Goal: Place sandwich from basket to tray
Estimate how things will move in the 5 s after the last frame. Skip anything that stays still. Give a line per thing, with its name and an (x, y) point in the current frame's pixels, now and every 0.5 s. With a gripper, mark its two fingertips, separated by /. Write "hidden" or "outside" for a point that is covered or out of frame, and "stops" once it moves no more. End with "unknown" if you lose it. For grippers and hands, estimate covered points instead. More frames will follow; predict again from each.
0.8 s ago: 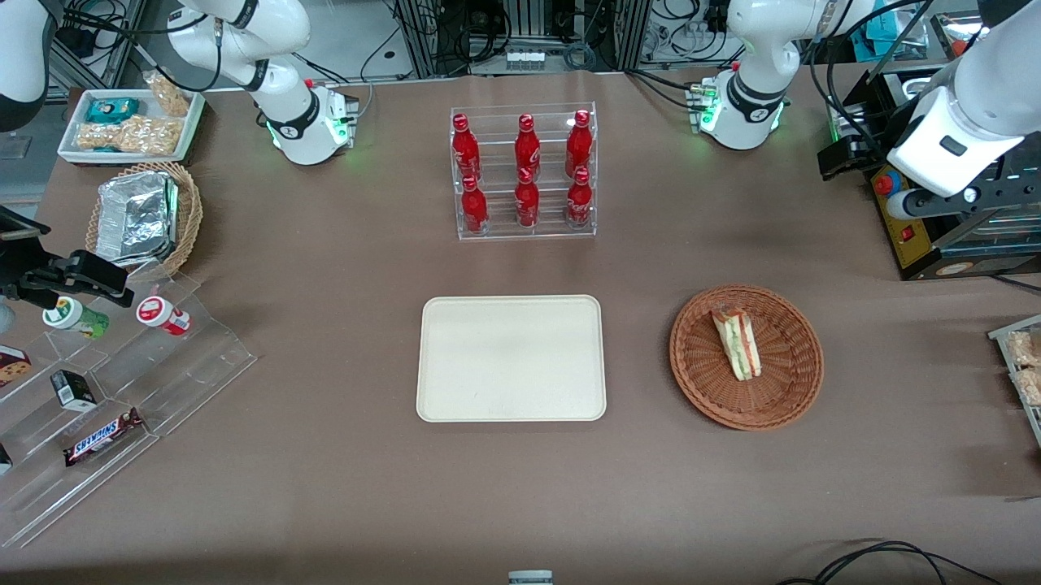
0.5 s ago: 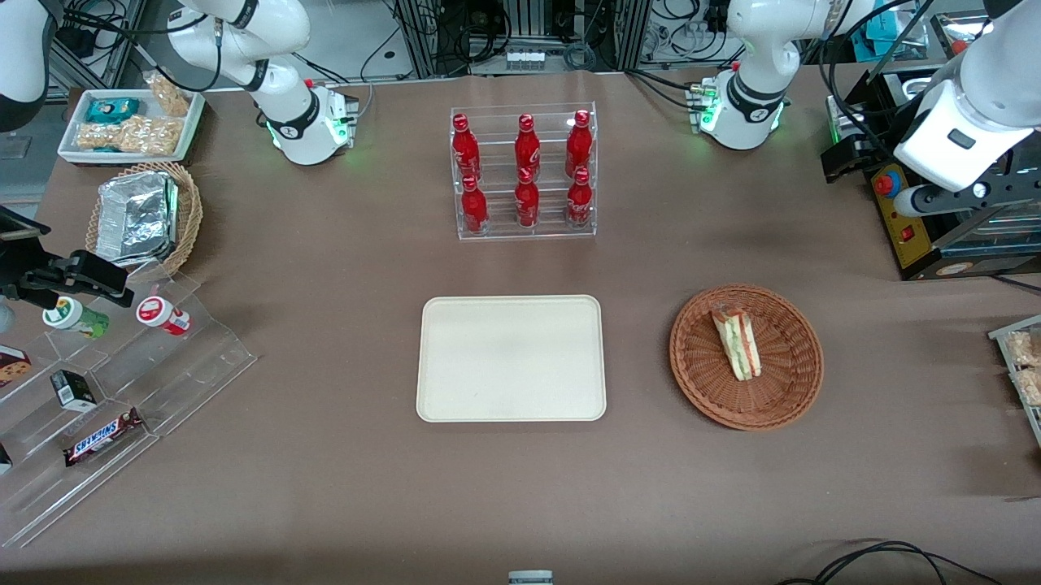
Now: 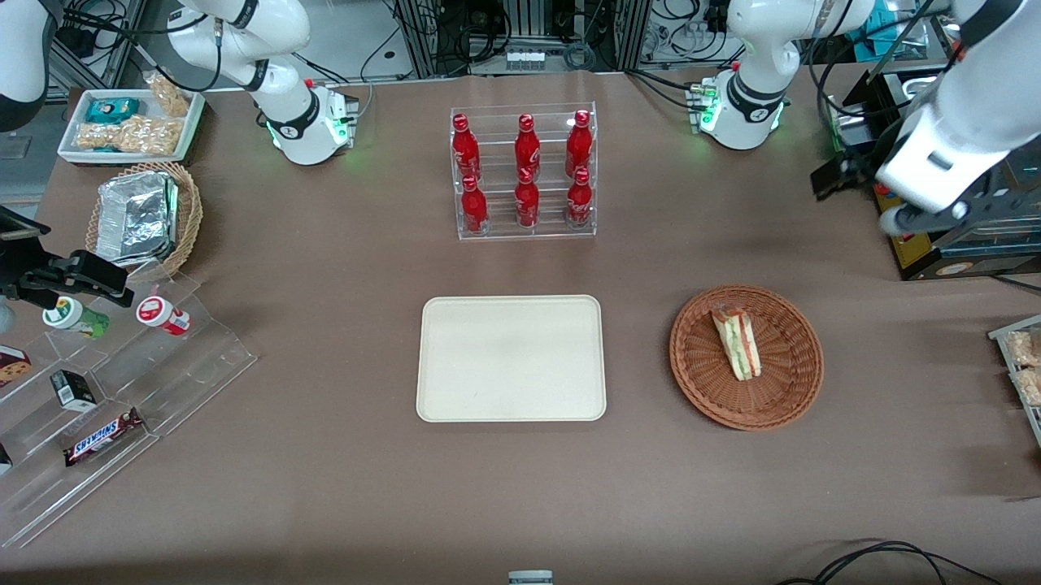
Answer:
wrapped triangular sandwich: (737, 343) (737, 343) (737, 343) (737, 343) (738, 342) (742, 340) (672, 328) (592, 328) (547, 349) (526, 349) (522, 349)
gripper: (820, 196)/(887, 186) (769, 274)/(821, 261) (723, 320)/(763, 296) (714, 327)/(752, 303) (723, 329)/(746, 315) (739, 329)/(744, 325) (677, 300)/(683, 298) (577, 299)/(583, 298) (544, 320)/(550, 319) (513, 330)/(524, 329) (511, 342)/(538, 336)

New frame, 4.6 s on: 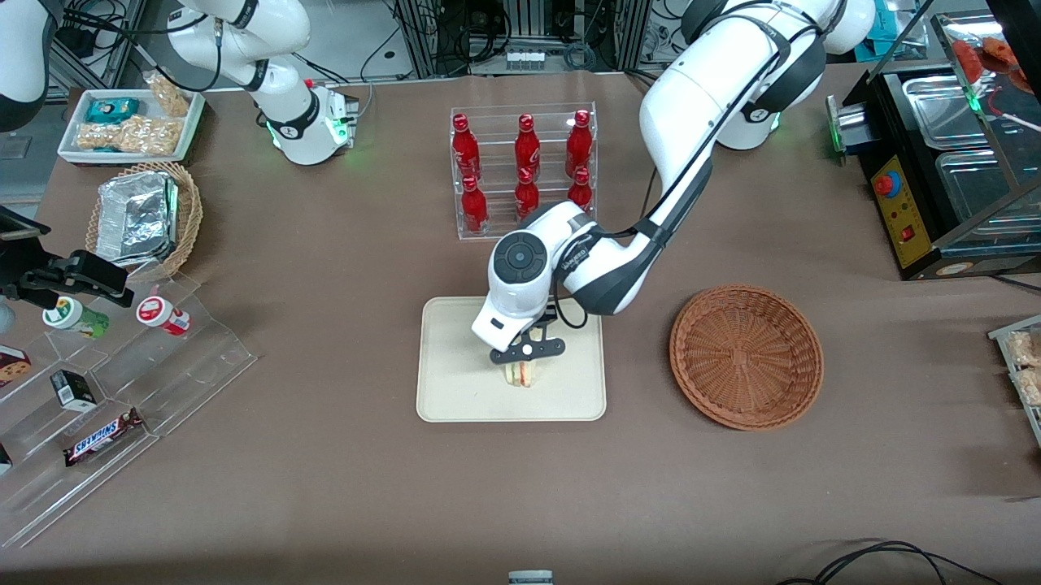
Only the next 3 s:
gripper: (513, 333)/(526, 331) (516, 335)/(551, 326) (607, 318)/(660, 298) (737, 272)/(794, 253) (808, 224)/(870, 212) (821, 180)/(888, 171) (827, 184)/(894, 175)

